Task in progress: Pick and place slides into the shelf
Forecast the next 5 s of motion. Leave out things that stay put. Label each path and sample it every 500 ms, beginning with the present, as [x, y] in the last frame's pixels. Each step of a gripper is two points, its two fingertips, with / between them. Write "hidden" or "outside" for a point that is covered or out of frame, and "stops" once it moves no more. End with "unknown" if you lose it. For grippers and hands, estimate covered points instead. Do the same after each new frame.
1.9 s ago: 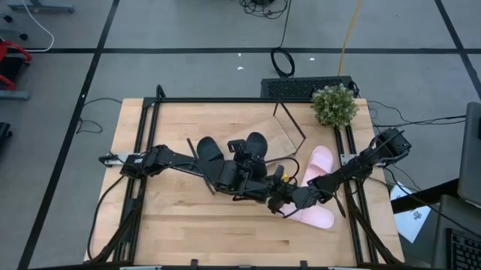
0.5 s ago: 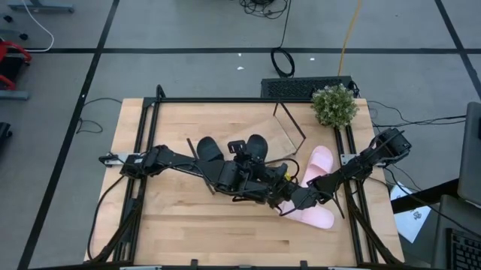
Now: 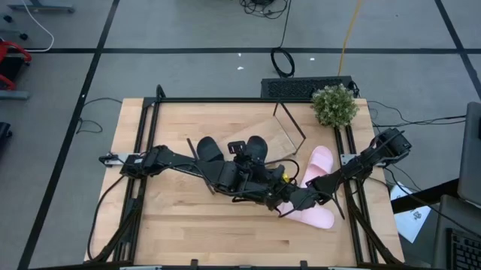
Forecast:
black slide sandal: [254, 169] [253, 167] [254, 169] [254, 171] [254, 172] [251, 171] [253, 169] [257, 169] [262, 167] [266, 165] [268, 150]
robot's left gripper: [251, 156]/[251, 156] [253, 156]/[253, 156] [254, 157]/[254, 157] [256, 158]/[256, 158] [259, 161]/[259, 162] [259, 165]/[259, 168] [249, 153]/[251, 159] [249, 166]/[251, 171] [261, 176]/[264, 181] [277, 157]/[280, 160] [272, 126]/[274, 130]
robot's right gripper: [255, 177]/[255, 171] [253, 177]/[253, 170] [251, 177]/[251, 174] [253, 176]/[253, 175] [257, 177]/[257, 176] [257, 176]/[257, 175] [258, 174]/[258, 173] [263, 179]/[263, 179] [268, 173]/[268, 173] [269, 176]/[270, 175] [266, 171]/[266, 170]

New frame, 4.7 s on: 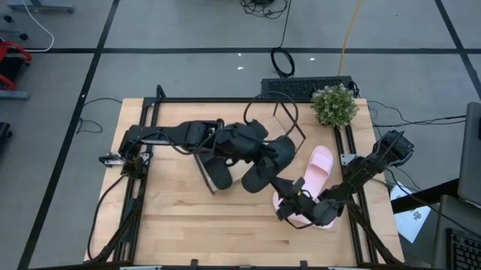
black slide sandal: [268, 164] [267, 140] [271, 119] [272, 111] [265, 115] [265, 109] [262, 110] [261, 110] [260, 111] [260, 113] [263, 113]
robot's left gripper: [277, 150]/[279, 154] [266, 111]/[268, 114] [263, 117]/[265, 117] [280, 114]/[282, 112] [271, 120]/[275, 117] [266, 114]/[269, 111] [265, 113]/[268, 110] [261, 110]/[265, 107] [258, 106]/[262, 103] [264, 106]/[268, 103] [275, 103]/[275, 103]
robot's right gripper: [270, 177]/[270, 176] [264, 164]/[265, 164] [273, 129]/[274, 128] [270, 123]/[271, 122] [264, 128]/[265, 128] [262, 123]/[263, 122] [261, 125]/[261, 125] stops

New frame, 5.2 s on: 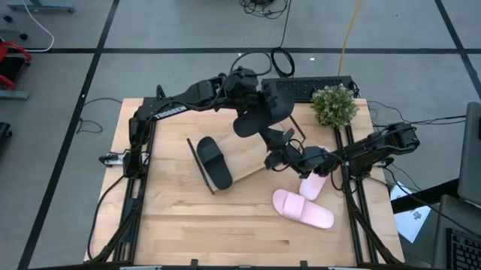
black slide sandal: [264, 113] [252, 92] [243, 113] [247, 153] [256, 160] [260, 145] [262, 140] [262, 138] [261, 143] [259, 143] [258, 139]
robot's left gripper: [276, 103]/[277, 103] [264, 83]/[264, 83] [252, 109]/[252, 109] [256, 155]/[256, 155] [264, 154]/[264, 154] [265, 136]/[265, 136] [269, 130]/[269, 130] [266, 128]/[266, 128] [264, 132]/[264, 132] [266, 133]/[266, 133] [261, 126]/[261, 126]
robot's right gripper: [260, 132]/[261, 129] [272, 149]/[275, 144] [280, 149]/[285, 143] [304, 123]/[313, 116] [314, 109]/[324, 102] [311, 105]/[321, 98] [317, 101]/[327, 94] [323, 98]/[334, 92] stops

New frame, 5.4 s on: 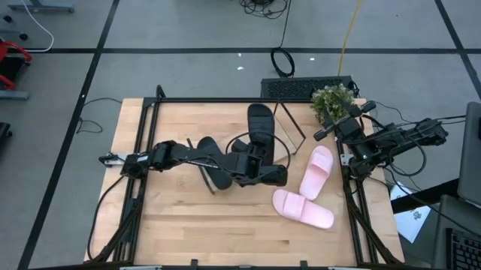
black slide sandal: [261, 138] [265, 136] [267, 125] [265, 126] [262, 122] [269, 127] [260, 129] [251, 130] [244, 131] [245, 130] [247, 133]
robot's left gripper: [263, 126]/[263, 125] [266, 124]/[266, 122] [266, 112]/[265, 110] [264, 112]/[263, 111] [262, 109]/[262, 108] [270, 115]/[270, 114] [264, 117]/[264, 115] [254, 119]/[254, 117] [248, 120]/[248, 118] [248, 119]/[248, 117] [253, 122]/[253, 120]
robot's right gripper: [321, 99]/[331, 93] [321, 99]/[331, 93] [321, 99]/[331, 93] [326, 97]/[336, 91] [332, 94]/[342, 88] [332, 94]/[342, 88] [332, 94]/[342, 88] [333, 93]/[343, 87] [333, 93]/[344, 87] [333, 93]/[344, 87] [318, 104]/[327, 97]

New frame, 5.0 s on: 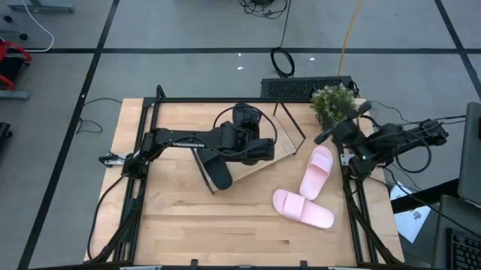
black slide sandal: [247, 133] [253, 130] [253, 130] [259, 129] [266, 128] [273, 128] [276, 126] [278, 127] stops
robot's left gripper: [253, 122]/[253, 120] [257, 118]/[258, 115] [258, 117]/[259, 115] [265, 114]/[266, 112] [268, 116]/[269, 114] [278, 115]/[279, 113] [284, 114]/[284, 112] [285, 116]/[286, 114] [287, 117]/[288, 115] [290, 118]/[291, 116] [291, 117]/[293, 115]
robot's right gripper: [318, 104]/[327, 97] [307, 122]/[313, 115] [309, 123]/[316, 115] [299, 147]/[304, 137] [292, 145]/[296, 136] [294, 148]/[297, 139] [292, 144]/[296, 135] [292, 134]/[297, 126] [289, 127]/[294, 119] [290, 122]/[296, 114] [291, 120]/[293, 117]

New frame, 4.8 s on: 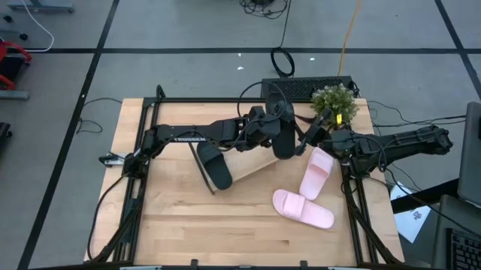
black slide sandal: [281, 126] [282, 125] [284, 124] [285, 128] [278, 141] [257, 159] [244, 158] [240, 151] [237, 149] [233, 148] [232, 146]
robot's left gripper: [291, 117]/[292, 115] [292, 118]/[293, 116] [296, 116]/[297, 114] [298, 117]/[299, 115] [287, 113]/[289, 112] [259, 111]/[261, 111] stops
robot's right gripper: [291, 121]/[295, 115] [292, 119]/[292, 118] [297, 116]/[297, 116] [296, 118]/[296, 118] [287, 134]/[287, 134] [266, 151]/[266, 151] [248, 147]/[248, 147] [243, 143]/[243, 143] [242, 140]/[242, 140] [234, 139]/[234, 139] [236, 132]/[236, 132]

